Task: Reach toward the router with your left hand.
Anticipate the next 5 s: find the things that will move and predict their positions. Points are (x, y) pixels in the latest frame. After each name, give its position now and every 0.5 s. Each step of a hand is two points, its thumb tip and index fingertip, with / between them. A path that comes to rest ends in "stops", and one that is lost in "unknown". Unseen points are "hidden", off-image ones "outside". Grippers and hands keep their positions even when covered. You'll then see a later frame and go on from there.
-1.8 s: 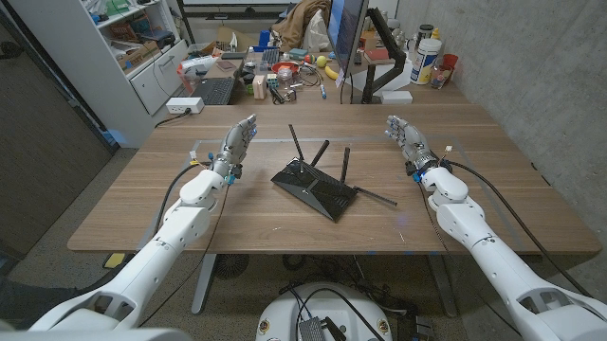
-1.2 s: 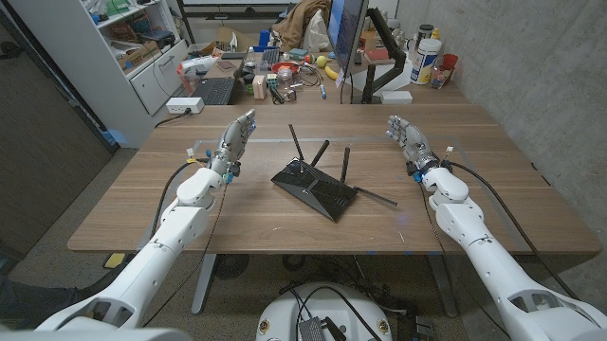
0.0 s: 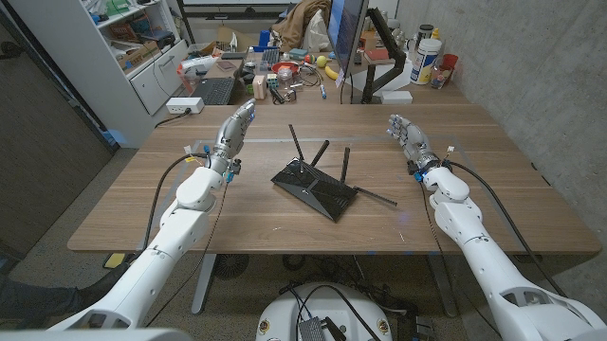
left robot hand: (250, 109)/(253, 99) (253, 104)/(255, 96) (257, 102)/(257, 93) (262, 101)/(262, 91) (266, 102)/(265, 91) (270, 103)/(268, 90) (276, 105)/(273, 91) (283, 109)/(281, 94) (288, 114)/(287, 99) (291, 122)/(289, 107) (295, 129)/(293, 113)

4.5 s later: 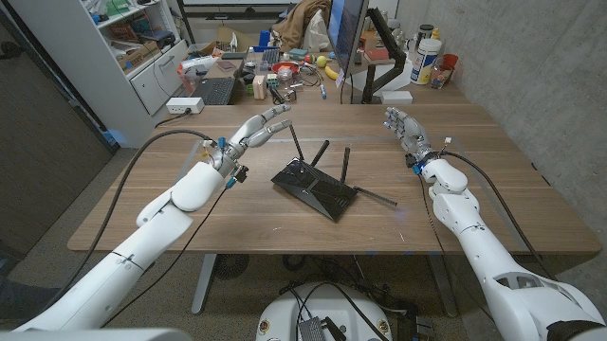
left robot hand: (291, 122)/(289, 107) (295, 129)/(293, 113) (300, 135)/(299, 119) (303, 139)/(302, 123) (305, 143)/(305, 127) (308, 147)/(308, 132) (309, 151)/(309, 136) (309, 155)/(309, 140) (309, 159)/(309, 145) (309, 162)/(308, 149) (308, 166)/(307, 153)

